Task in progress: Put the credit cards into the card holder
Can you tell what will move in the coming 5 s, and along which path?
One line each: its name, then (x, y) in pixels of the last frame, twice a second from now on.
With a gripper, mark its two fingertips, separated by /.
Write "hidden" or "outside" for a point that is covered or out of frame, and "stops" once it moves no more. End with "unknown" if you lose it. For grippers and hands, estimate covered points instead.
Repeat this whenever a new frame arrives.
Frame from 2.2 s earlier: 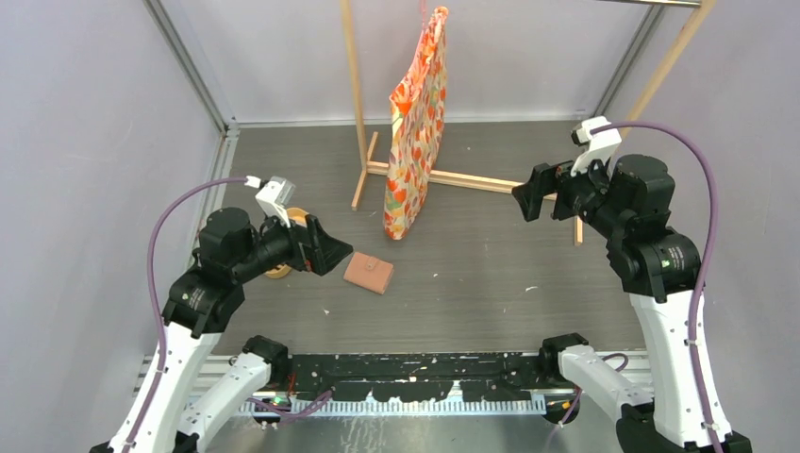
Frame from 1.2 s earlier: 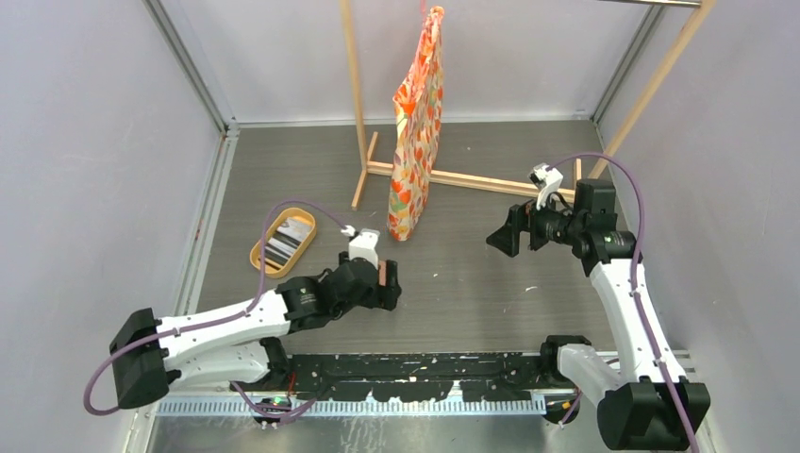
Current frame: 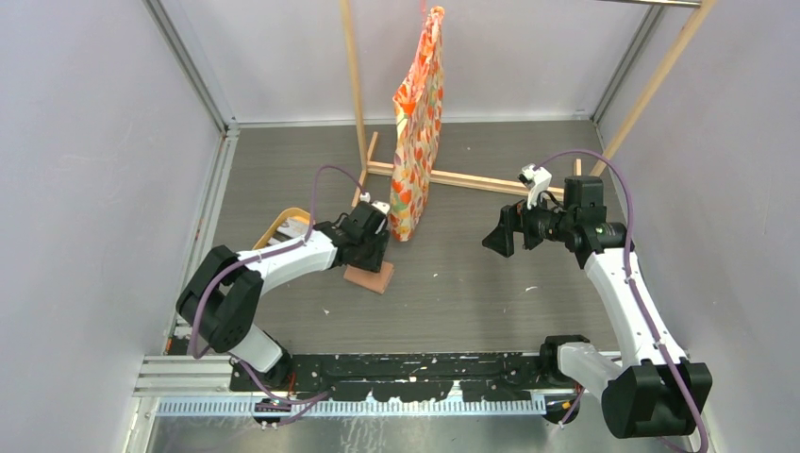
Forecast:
brown leather card holder: (369, 272) (369, 272) (370, 272) (378, 275) (395, 284) (406, 290) stops
robot's left gripper: (367, 263)/(379, 266) (366, 262)/(377, 265) (362, 260)/(374, 264) (374, 262)/(375, 263) (402, 283)/(403, 283) (421, 282)/(432, 280) (397, 270)/(412, 269) (370, 285)/(391, 281) (369, 291)/(393, 286) (357, 287)/(381, 283) (373, 286)/(390, 283)
robot's right gripper: (485, 241)/(509, 226) (484, 241)/(508, 227) (483, 243)/(506, 228) (483, 244)/(506, 229) (469, 280)/(479, 252) (449, 293)/(457, 269) (426, 282)/(442, 273) (424, 287)/(430, 285) stops

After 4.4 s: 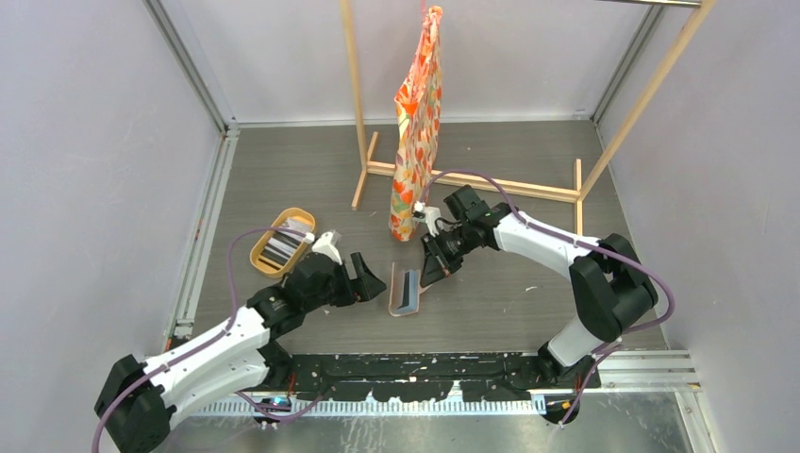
brown leather card holder: (405, 290) (404, 292) (403, 293) (403, 294) (402, 294) (403, 295) (410, 296) (421, 295) stops
robot's left gripper: (359, 289)/(384, 284) (370, 284)/(388, 281) (389, 286)/(402, 285) (395, 293)/(412, 292) (396, 291)/(413, 289) (396, 290)/(415, 287) (395, 291)/(414, 289) (408, 291)/(425, 288) (428, 282)/(443, 279) stops
robot's right gripper: (423, 283)/(423, 283) (424, 283)/(424, 283) (427, 281)/(427, 281) (430, 281)/(430, 281) (431, 281)/(431, 281) (432, 282)/(432, 281) (442, 275)/(442, 275) (457, 280)/(460, 278) (460, 266)/(472, 258) (451, 257)/(453, 256) (442, 276)/(442, 276)

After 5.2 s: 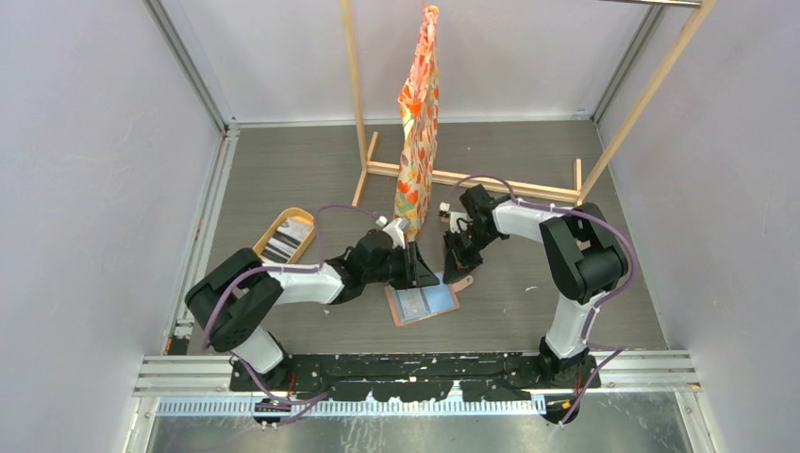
oval yellow tray of cards: (284, 241) (284, 241) (284, 241) (284, 241) (284, 241) (284, 241) (284, 241) (284, 242) (284, 243) (284, 244) (272, 254)
light grey credit card: (292, 231) (292, 231) hidden hidden (292, 231) (292, 231) (292, 231) (292, 231) (292, 231) (290, 236) (270, 257)
robot's left gripper: (430, 281)/(438, 280) (393, 274)/(407, 276) (339, 269)/(367, 269) (299, 243)/(320, 224) (280, 218)/(292, 203) (279, 236)/(295, 217) (284, 247)/(301, 230) (284, 254)/(302, 240) (304, 222)/(308, 218) (306, 231)/(308, 230) (286, 262)/(288, 260)
robot's right gripper: (446, 281)/(446, 281) (442, 276)/(442, 276) (438, 274)/(438, 274) (444, 265)/(444, 265) (448, 265)/(448, 265) stops

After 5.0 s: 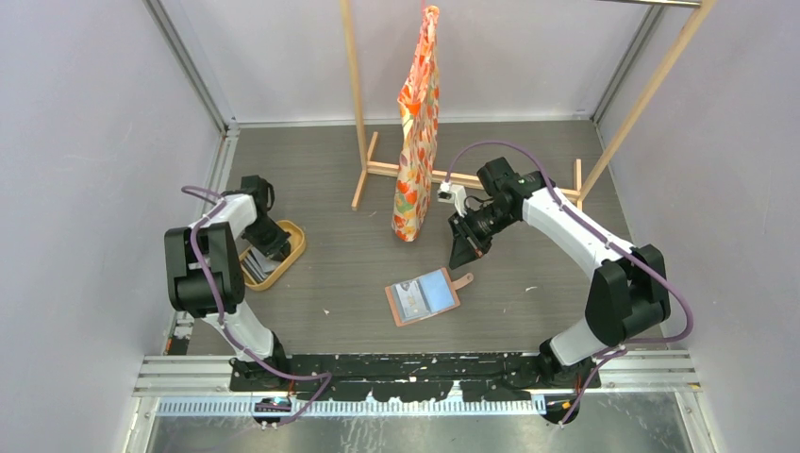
oval yellow tray of cards: (271, 255) (271, 257) (291, 249) (300, 247) (300, 245) (300, 244) (300, 244) (301, 244) (304, 242) (309, 240) (310, 239)
light grey credit card: (268, 259) (268, 259) (293, 247) (295, 247) (307, 244) (312, 241) (312, 241) (314, 241) (318, 240) stops
robot's left gripper: (286, 262)/(288, 260) (290, 260)/(294, 257) (313, 246)/(323, 244) (309, 248)/(329, 253) (300, 238)/(319, 242) (303, 214)/(329, 215) (305, 243)/(327, 235) (308, 247)/(330, 239) (319, 244)/(336, 236) (329, 231)/(345, 222) (334, 230)/(347, 221)

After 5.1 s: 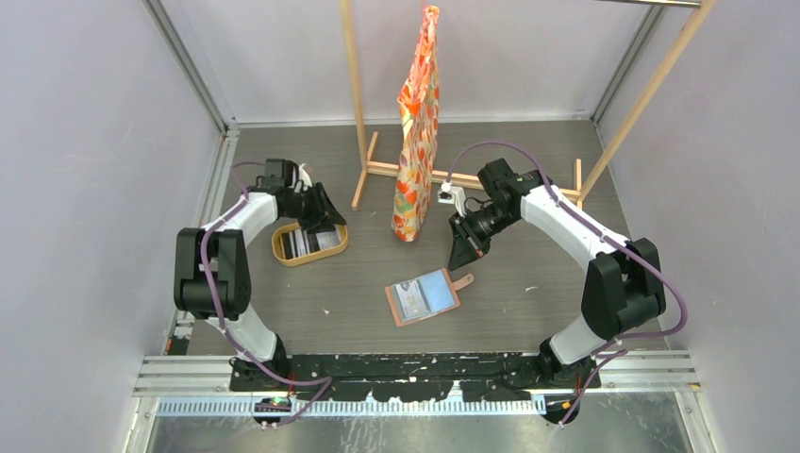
robot's left gripper: (336, 228)/(345, 222) (332, 236)/(341, 229) (331, 233)/(338, 224) (327, 231)/(333, 224) (325, 235)/(329, 229) (322, 230)/(324, 227) (322, 233)/(326, 227) (327, 236)/(331, 230) (334, 228)/(337, 222) (330, 235)/(334, 229) (327, 232)/(330, 227)
robot's right gripper: (450, 267)/(450, 267) (444, 273)/(444, 273) (444, 273)/(444, 273) (422, 292)/(422, 292) (394, 273)/(394, 273) stops

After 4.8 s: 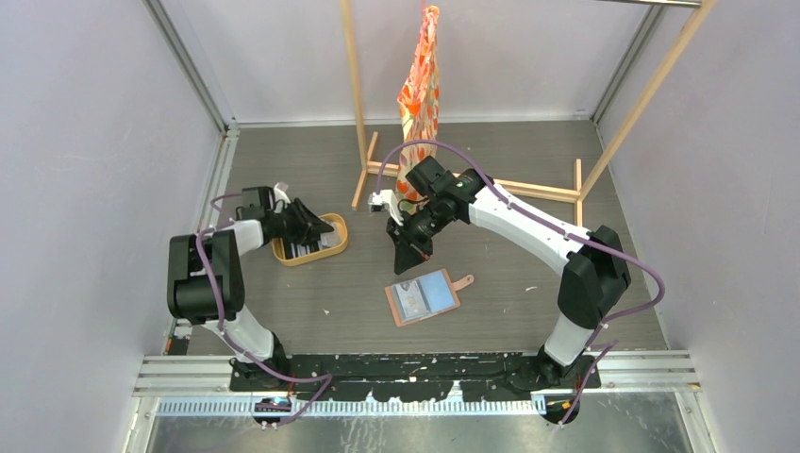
light grey credit card: (321, 237) (321, 234) (319, 234) (315, 232) (331, 232) (387, 259) (423, 284) (427, 276) (431, 278) (432, 283) (431, 291)
robot's left gripper: (328, 233)/(332, 228) (326, 231)/(328, 228) (322, 234)/(323, 232) (316, 233)/(316, 233) (316, 219)/(316, 218) (386, 265)/(386, 265) (420, 281)/(420, 282) (426, 272)/(426, 273) (421, 266)/(433, 281) (407, 278)/(419, 295) (423, 296)/(426, 302)
robot's right gripper: (396, 271)/(396, 271) (396, 271)/(396, 271) (397, 272)/(397, 272) (397, 272)/(397, 272) (413, 285)/(412, 283) (446, 276)/(445, 268) (442, 265)/(441, 256) (439, 274)/(438, 266) (438, 271)/(438, 271) (433, 282)/(433, 282) (433, 288)/(433, 288)

